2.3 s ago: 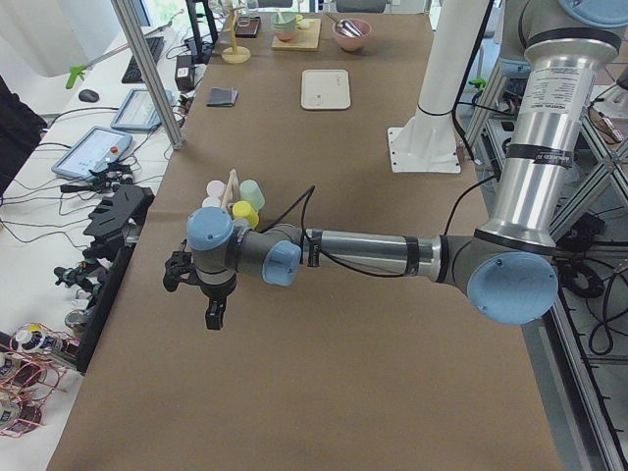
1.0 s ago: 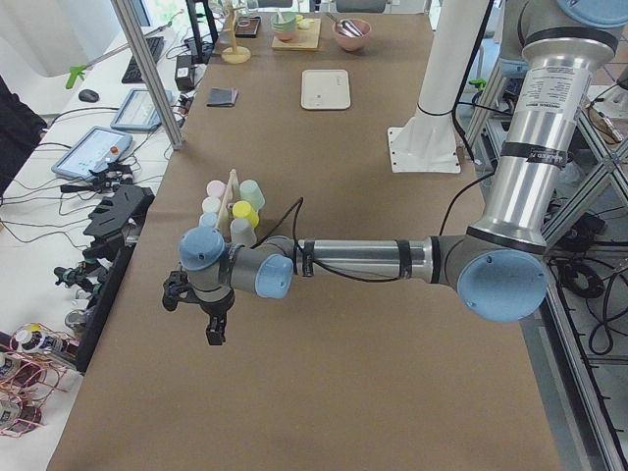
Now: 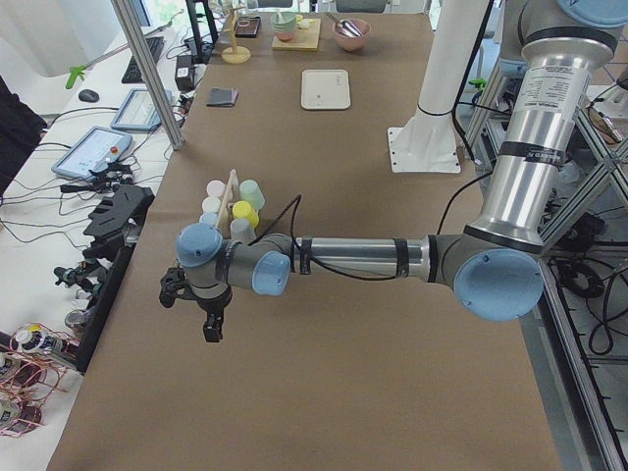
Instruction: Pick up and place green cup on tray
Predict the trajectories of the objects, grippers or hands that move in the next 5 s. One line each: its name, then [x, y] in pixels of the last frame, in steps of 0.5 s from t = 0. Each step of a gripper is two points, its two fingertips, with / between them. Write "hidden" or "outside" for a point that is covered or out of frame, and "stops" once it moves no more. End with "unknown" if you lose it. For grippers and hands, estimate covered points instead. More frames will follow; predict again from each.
robot's left gripper: [219, 335]/[226, 302] [218, 326]/[226, 293] [229, 274]/[235, 244] [253, 198]/[266, 174] [280, 156]/[296, 137] [293, 147]/[316, 139] [299, 148]/[322, 156] [292, 152]/[308, 172] [282, 160]/[294, 183] [284, 171]/[292, 193] [282, 177]/[289, 197]
robot's right gripper: [313, 13]/[312, 5] [309, 24]/[310, 18] [309, 48]/[310, 42] [308, 65]/[309, 58] [312, 72]/[312, 65] [318, 72]/[318, 66] [317, 74]/[316, 70] stops

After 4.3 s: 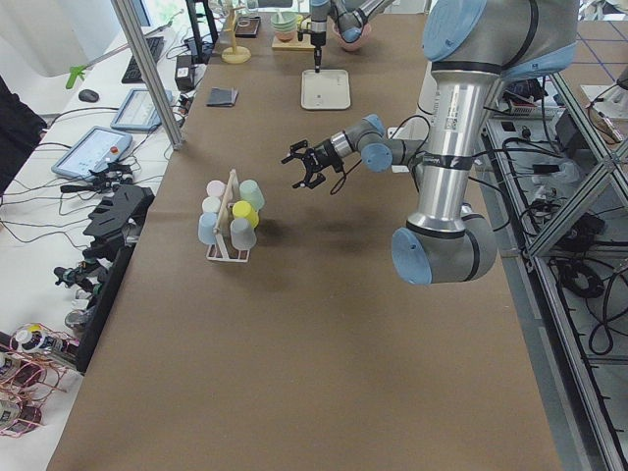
cream rectangular tray: [325, 89] [324, 90] [324, 91] [321, 96] [309, 108] [302, 121] [304, 134] [305, 141] [306, 144] stops
robot's left gripper: [282, 166]/[292, 188] [284, 174]/[291, 195] [280, 180]/[287, 199] [273, 185]/[281, 205] [266, 187]/[274, 206] [258, 185]/[266, 204] [253, 184]/[261, 203] [249, 186]/[257, 205] [246, 186]/[254, 204] [243, 186]/[250, 204] [239, 186]/[245, 200]
robot's right gripper: [317, 74]/[317, 72] [317, 74]/[317, 73] [317, 74]/[317, 74] [312, 75]/[312, 74] [300, 83]/[300, 83] [294, 97]/[294, 96] [294, 111]/[294, 111] [296, 119]/[296, 119] [297, 123]/[297, 122] stops

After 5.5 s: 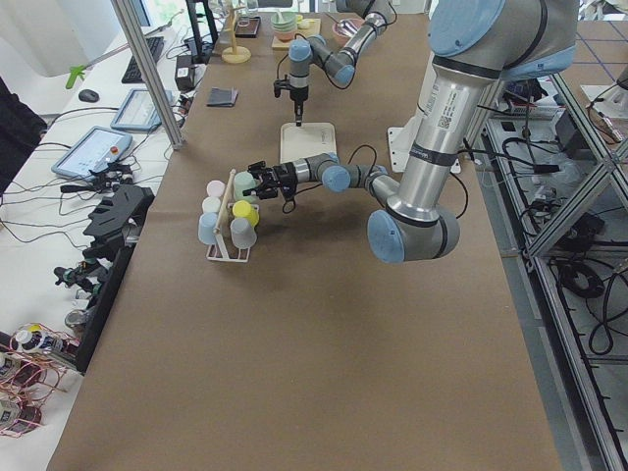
pale green cup: [245, 186] [244, 177] [244, 168] [254, 151] [268, 135] [280, 124] [290, 121] [296, 125] [302, 129] [306, 131] [309, 132]
robot's left gripper: [237, 180]/[242, 194] [236, 172]/[241, 187] [235, 158]/[241, 174] [245, 140]/[249, 160] [259, 128]/[267, 144] [273, 122]/[286, 128] [286, 122]/[300, 123] [293, 126]/[308, 124] [298, 131]/[312, 127] [302, 137]/[316, 133] [303, 137]/[318, 133]
robot's right gripper: [298, 128]/[298, 127] [298, 128]/[299, 127] [299, 129]/[299, 125] [295, 121]/[296, 112] [290, 90]/[292, 79] [290, 56]/[291, 43] [302, 26]/[301, 15] [318, 13]/[317, 3] stops

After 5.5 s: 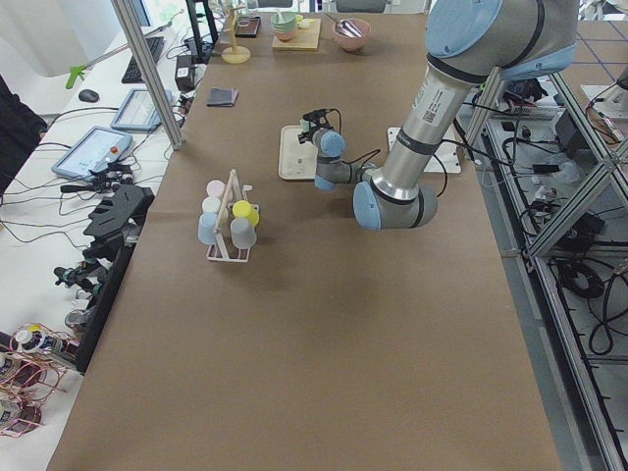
robot's left gripper: [303, 134]/[317, 130] [301, 134]/[320, 128] [301, 133]/[321, 127] [301, 132]/[321, 126] [301, 111]/[322, 105] [277, 78]/[299, 73] [241, 73]/[263, 67] [194, 107]/[214, 101] [178, 168]/[195, 156] [203, 243]/[210, 215] [237, 313]/[236, 280]

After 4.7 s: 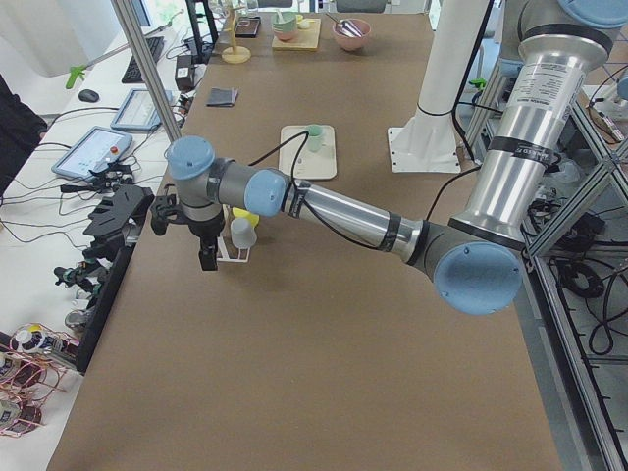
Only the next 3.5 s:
robot's left gripper: [213, 267]/[216, 237] [245, 328]/[242, 295] [260, 346]/[255, 312] [269, 352]/[270, 316] stops

